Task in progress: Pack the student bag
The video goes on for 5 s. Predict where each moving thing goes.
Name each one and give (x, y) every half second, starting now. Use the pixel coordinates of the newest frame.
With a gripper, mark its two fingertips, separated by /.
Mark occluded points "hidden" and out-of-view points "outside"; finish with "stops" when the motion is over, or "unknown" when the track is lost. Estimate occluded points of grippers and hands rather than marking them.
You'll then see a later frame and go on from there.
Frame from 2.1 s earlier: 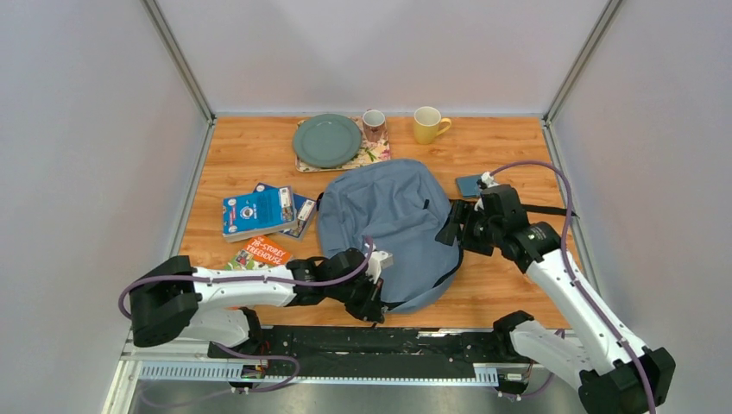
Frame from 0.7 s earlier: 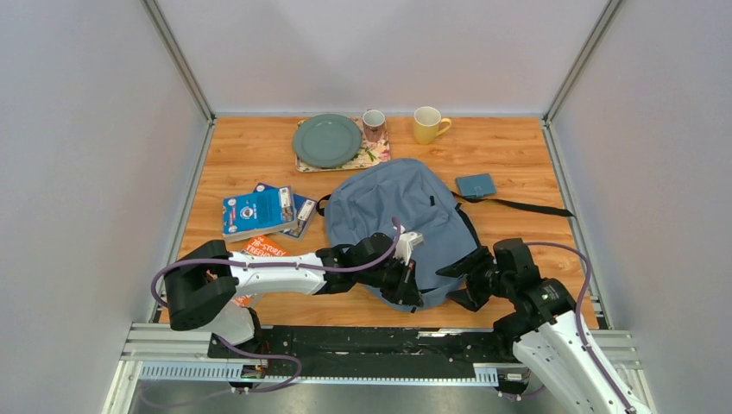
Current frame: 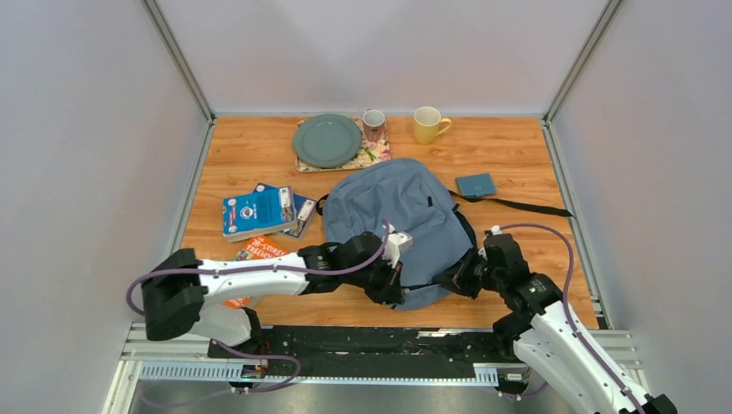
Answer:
bright blue book: (258, 213) (258, 213) (258, 213) (258, 213) (258, 213) (258, 213) (258, 213) (258, 213) (259, 213) (261, 212) (256, 196)
robot's left gripper: (403, 301)/(403, 301) (361, 276)/(361, 276) (353, 276)/(353, 276) (351, 272)/(351, 272) (323, 237)/(346, 242) (278, 229)/(305, 225) (239, 227)/(259, 210) (221, 223)/(236, 203) (220, 235)/(232, 214) (247, 237)/(252, 222) (247, 224)/(248, 220)
robot's right gripper: (435, 279)/(436, 279) (437, 280)/(437, 280) (441, 288)/(442, 289) (442, 289)/(442, 289) (436, 289)/(436, 290) (410, 280)/(431, 288) (371, 234)/(404, 232) (309, 200)/(338, 200) (285, 198)/(312, 199) (281, 211)/(306, 212) (285, 213)/(310, 215)

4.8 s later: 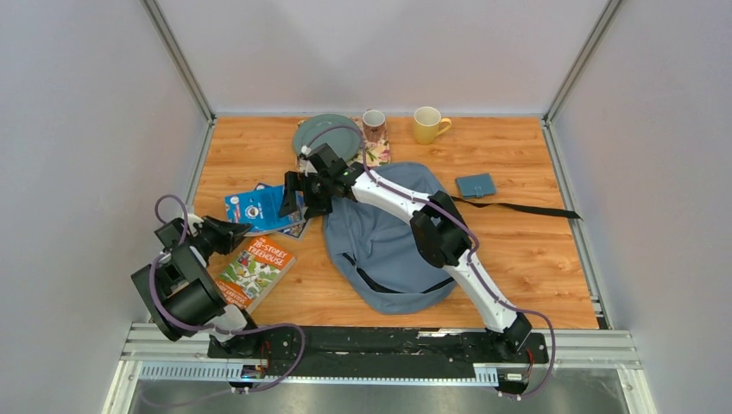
bright blue book: (263, 210) (246, 174) (307, 179) (359, 221) (371, 229) (379, 234) (393, 238) (463, 237) (531, 238) (537, 245) (538, 249)
robot's left gripper: (250, 228)/(250, 226) (231, 194)/(233, 191) (281, 192)/(282, 191) (333, 228)/(334, 227) (344, 227)/(344, 227) (357, 238)/(357, 237) (357, 241)/(358, 241) (355, 236)/(371, 240) (426, 255)/(441, 273) (446, 265)/(457, 279) (453, 277)/(453, 277)
robot's right gripper: (282, 214)/(306, 216) (308, 194)/(334, 196) (378, 213)/(402, 212) (393, 231)/(413, 233) (394, 240)/(414, 245) (396, 238)/(401, 239) (404, 246)/(406, 246) (472, 246)/(477, 248) (539, 251)/(545, 255) (538, 257)/(543, 261) (541, 261)/(546, 265)

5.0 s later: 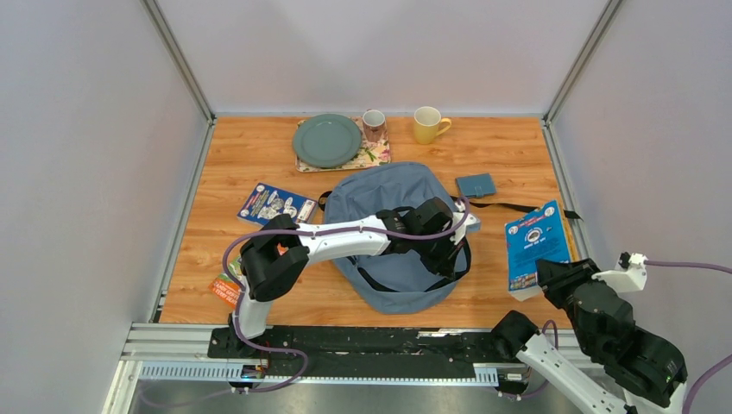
bright blue book: (540, 248) (508, 260) (476, 273) (440, 272) (416, 249) (408, 234) (399, 227) (394, 227) stops
robot's left gripper: (453, 277)/(453, 277) (449, 253)/(449, 253) (433, 193)/(433, 193) (431, 193)/(431, 193) (434, 194)/(434, 194) (445, 204)/(445, 204) (447, 204)/(447, 204) (437, 203)/(437, 203) (440, 205)/(440, 205) (431, 206)/(431, 206) (422, 201)/(430, 209)
robot's right gripper: (541, 260)/(546, 265) (534, 267)/(539, 272) (512, 284)/(514, 288) (450, 276)/(452, 281) (424, 254)/(426, 259) (412, 232)/(413, 236) (397, 218)/(399, 223) (393, 230)/(404, 244) (392, 229)/(394, 234) (386, 237)/(404, 256) (415, 247)/(437, 260)

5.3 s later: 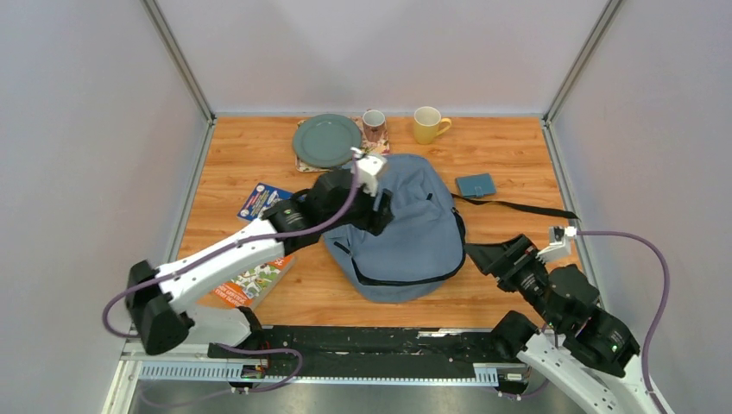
orange Treehouse book: (253, 273) (253, 273) (253, 273) (253, 273) (253, 273) (254, 273) (256, 270) (260, 264) (260, 252) (322, 230) (360, 228)
robot's left gripper: (372, 201)/(393, 214) (249, 239)/(274, 230) (227, 286)/(249, 267) (225, 295)/(240, 270) (203, 296)/(218, 270) (218, 303)/(231, 278) (228, 295)/(238, 271) (232, 277)/(236, 270) (227, 274)/(240, 251) (238, 217)/(253, 203) (314, 246)/(320, 241)
robot's right gripper: (465, 246)/(481, 257) (391, 243)/(417, 246) (313, 235)/(340, 228) (288, 252)/(312, 243) (278, 254)/(301, 245) (272, 254)/(294, 243) (276, 266)/(296, 255) (293, 256)/(295, 255) (292, 256)/(296, 255) (340, 230)/(344, 229) (386, 241)/(390, 242)

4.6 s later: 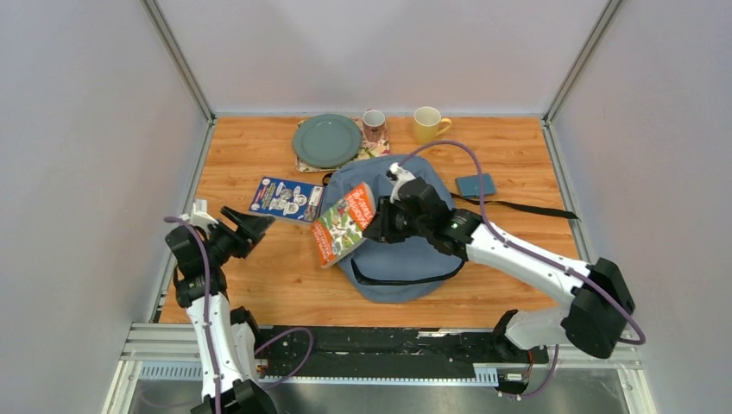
orange Treehouse book: (344, 224) (366, 229) (365, 227) (363, 226) (362, 228) (360, 235) (360, 242) (363, 250) (370, 259) (405, 259) (517, 245)
robot's left gripper: (264, 231)/(272, 217) (319, 248)/(326, 245) (323, 238)/(328, 236) (323, 234)/(327, 233) (325, 226)/(326, 226) (328, 223)/(327, 223) (332, 227)/(332, 228) (341, 232)/(340, 234) (353, 238)/(351, 239) (362, 212)/(367, 216) (395, 251)/(412, 273)
robot's right gripper: (363, 233)/(368, 233) (388, 239)/(392, 240) (386, 235)/(389, 236) (392, 234)/(394, 235) (389, 237)/(390, 238) (384, 240)/(386, 241) (406, 241)/(426, 241) (400, 244)/(421, 235) (392, 253)/(403, 239) (418, 255)/(423, 252) (527, 249)/(533, 253)

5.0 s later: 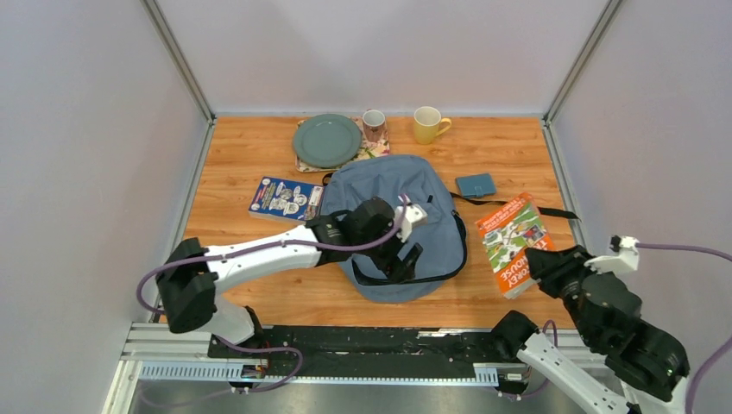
orange Treehouse book: (517, 245) (535, 253) (531, 255) (524, 257) (521, 259) (519, 264) (512, 269) (457, 275) (433, 268) (412, 262) (416, 245)
robot's left gripper: (396, 252)/(413, 274) (418, 265)/(427, 284) (424, 277)/(424, 277) (424, 275)/(427, 280) (428, 274)/(428, 274) (419, 236)/(419, 236) (421, 197)/(421, 197) (415, 196)/(415, 196) (414, 196)/(414, 196) (411, 190)/(411, 190) (408, 194)/(408, 194)
robot's right gripper: (528, 249)/(535, 253) (548, 258)/(554, 263) (542, 260)/(549, 264) (537, 262)/(543, 266) (534, 264)/(541, 268) (538, 265)/(544, 269) (527, 275)/(531, 279) (472, 276)/(475, 280) (447, 254)/(449, 258) (422, 267)/(425, 272) (432, 243)/(433, 248)

